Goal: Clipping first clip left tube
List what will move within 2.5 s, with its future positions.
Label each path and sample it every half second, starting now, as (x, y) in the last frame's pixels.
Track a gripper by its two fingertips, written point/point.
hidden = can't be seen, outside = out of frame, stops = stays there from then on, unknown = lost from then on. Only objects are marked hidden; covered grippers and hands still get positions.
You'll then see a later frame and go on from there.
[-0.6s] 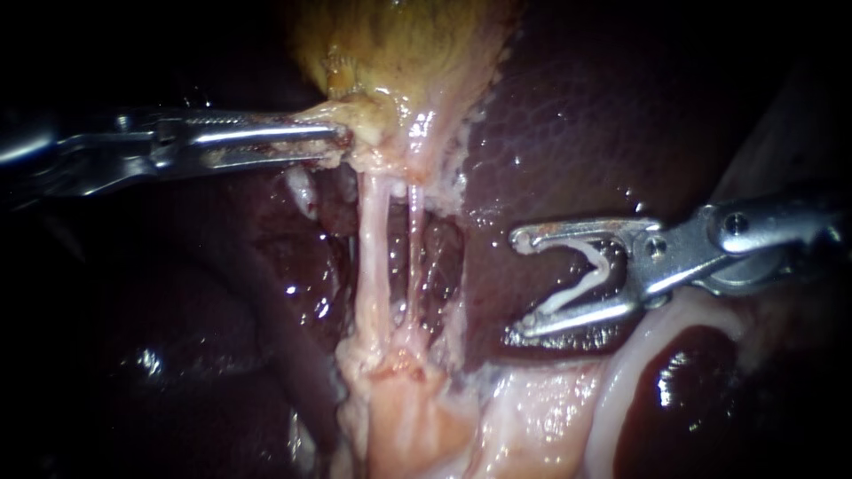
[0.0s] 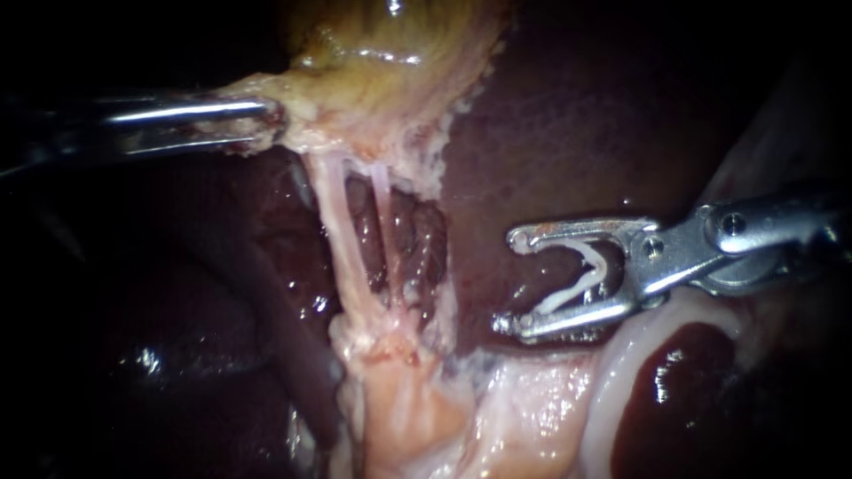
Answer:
white surgical clip: (562, 281) (497, 292) (433, 304) (391, 322) (362, 344) (334, 367)
thick pale tube: (343, 239) (339, 241) (335, 242) (329, 247) (323, 254) (317, 262)
left gripper: (277, 108)/(277, 133) (270, 108)/(270, 133) (262, 108)/(262, 133) (260, 110)/(260, 135) (260, 115)/(260, 138) (261, 119)/(260, 142)
right gripper: (514, 239)/(509, 329) (451, 252)/(445, 342) (389, 265)/(382, 355) (346, 284)/(339, 373) (317, 307)/(310, 394) (288, 329)/(280, 415)

